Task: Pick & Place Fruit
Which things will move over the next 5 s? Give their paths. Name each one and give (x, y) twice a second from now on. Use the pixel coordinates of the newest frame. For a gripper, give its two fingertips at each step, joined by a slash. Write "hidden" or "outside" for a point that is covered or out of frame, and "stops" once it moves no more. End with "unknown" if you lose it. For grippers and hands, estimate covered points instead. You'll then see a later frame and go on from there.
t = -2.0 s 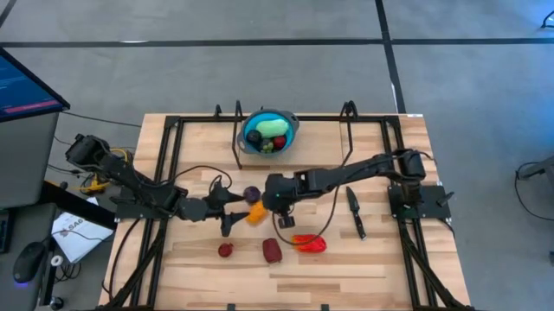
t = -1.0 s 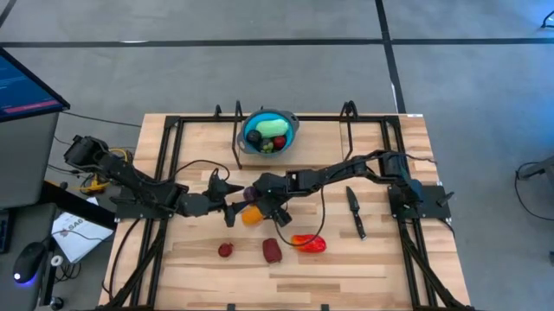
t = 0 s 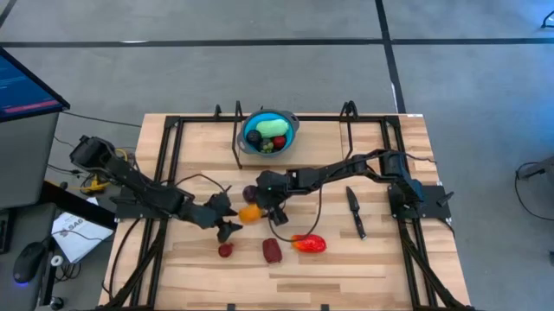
orange bell pepper: (251, 213) (254, 210) (259, 192) (268, 163) (274, 144) (276, 139) stops
robot's left gripper: (237, 214)/(242, 226) (249, 207)/(255, 220) (253, 203)/(257, 216) (240, 190)/(245, 202) stops
robot's right gripper: (261, 218)/(255, 203) (259, 217)/(253, 203) (261, 215)/(258, 206) (280, 194)/(277, 181) (281, 145)/(280, 132) (281, 142)/(279, 129) (281, 145)/(280, 130) (282, 152)/(282, 134) (301, 224)/(299, 206) (310, 251)/(308, 230) (311, 246)/(310, 232)

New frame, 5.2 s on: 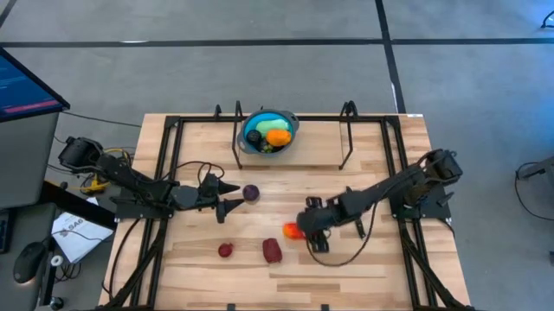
orange bell pepper: (278, 137) (278, 137) (278, 137) (279, 138) (282, 141) (284, 142) (285, 143) stops
long red-orange pepper: (300, 232) (271, 147) (264, 132) (262, 124) (265, 124) (267, 125) (269, 126) stops
blue and gray colander: (268, 133) (268, 133) (268, 134) (269, 134) (272, 136) (273, 137) (275, 138) stops
robot's right gripper: (304, 236)/(302, 223) (272, 156)/(273, 140) (263, 127)/(263, 113) (267, 129)/(267, 116) (271, 134)/(270, 119) (273, 136)/(271, 119) (279, 137)/(276, 120) (279, 138)/(275, 119) (284, 138)/(279, 118) (290, 147)/(285, 126) (286, 198)/(275, 177)

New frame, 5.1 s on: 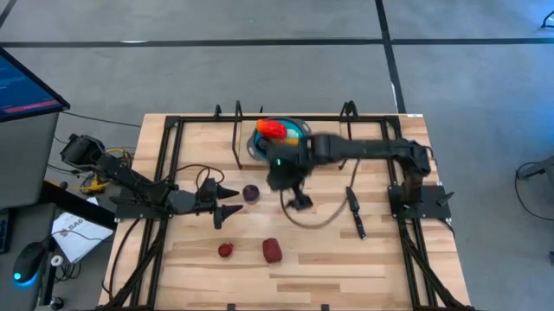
dark red bell pepper: (272, 251) (272, 251) (270, 254) (266, 259) (263, 265) (261, 267) (260, 266) (253, 268) (242, 275) (241, 280) (241, 280)
robot's left gripper: (239, 194)/(243, 206) (238, 190)/(243, 202) (238, 189)/(243, 201) (238, 192)/(243, 204) (238, 192)/(243, 204) (238, 192)/(242, 204) (234, 193)/(238, 204) (234, 193)/(238, 203) (235, 199)/(239, 210) (233, 229)/(232, 243) (223, 243)/(223, 257)
robot's right gripper: (284, 211)/(272, 190) (288, 241)/(268, 229) (279, 251)/(259, 246) (280, 256)/(262, 250) (278, 267)/(259, 257) (271, 271)/(250, 260) (269, 269)/(249, 261) (266, 266)/(250, 258) (259, 274)/(244, 259) (271, 258)/(265, 242) (275, 251)/(272, 236)

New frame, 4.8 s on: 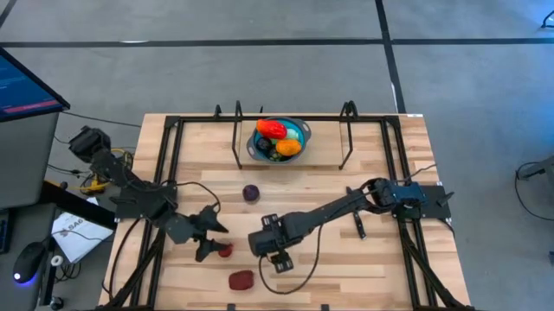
small red pomegranate: (225, 250) (229, 250) (237, 244) (238, 244) (238, 245) (239, 242) (240, 237) (243, 230) (245, 223) (245, 220) (246, 218)
robot's left gripper: (228, 233)/(228, 248) (218, 251)/(222, 265) (224, 238)/(230, 252) (236, 233)/(237, 250) (238, 235)/(236, 252) (242, 232)/(238, 249) (244, 235)/(240, 251) (243, 241)/(240, 252) (251, 220)/(249, 230) (253, 213)/(250, 224) (253, 213)/(250, 224)
robot's right gripper: (273, 254)/(269, 239) (279, 237)/(280, 225) (274, 231)/(278, 220) (271, 231)/(275, 220) (271, 231)/(275, 221) (270, 230)/(274, 220) (270, 229)/(274, 219) (270, 232)/(274, 223) (280, 224)/(285, 214) (276, 220)/(279, 212) (280, 220)/(286, 204)

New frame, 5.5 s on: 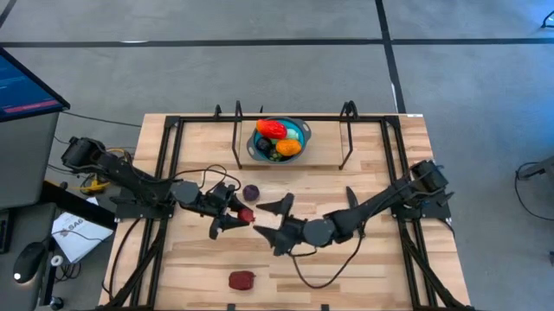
small red pomegranate: (246, 215) (246, 215) (246, 216) (248, 219) hidden (291, 147) (292, 138) (296, 134) stops
robot's left gripper: (253, 213)/(250, 223) (253, 213)/(250, 223) (253, 213)/(250, 223) (255, 204)/(251, 219) (254, 202)/(249, 220) (254, 207)/(249, 224) (254, 207)/(249, 224) (254, 207)/(249, 225) (254, 207)/(249, 225) (244, 202)/(247, 219) (249, 182)/(257, 197)
robot's right gripper: (254, 226)/(256, 206) (246, 226)/(245, 207) (244, 224)/(243, 210) (249, 230)/(248, 218) (284, 198)/(287, 186) (290, 159)/(295, 147) (291, 138)/(297, 128) (291, 136)/(299, 125) (289, 136)/(296, 124) (273, 210)/(277, 194) (271, 223)/(277, 208)

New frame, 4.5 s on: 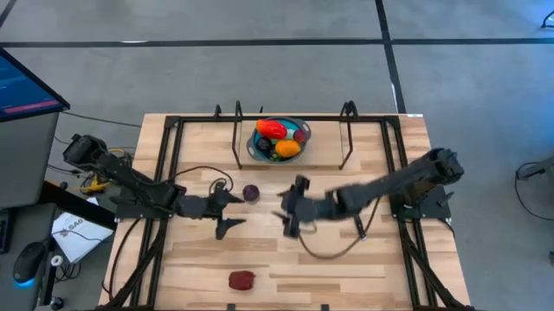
round purple fruit: (251, 193) (251, 193) (255, 197) (258, 200) (255, 192) (255, 189) (255, 190) (278, 199) (293, 156) (284, 144) (270, 144)
robot's left gripper: (244, 202)/(247, 219) (249, 182)/(257, 197) (251, 187)/(257, 200) (261, 197)/(263, 205) (258, 185)/(257, 192) (258, 181)/(257, 189) (258, 181)/(257, 189) (256, 179)/(254, 195) (252, 201)/(251, 219) stops
robot's right gripper: (273, 210)/(277, 194) (271, 223)/(277, 208) (272, 227)/(278, 211) (280, 236)/(286, 221) (261, 216)/(269, 195) (250, 200)/(261, 178) (248, 197)/(256, 181) (269, 210)/(275, 195) (286, 163)/(294, 150) (267, 149)/(274, 138) (263, 154)/(270, 143)

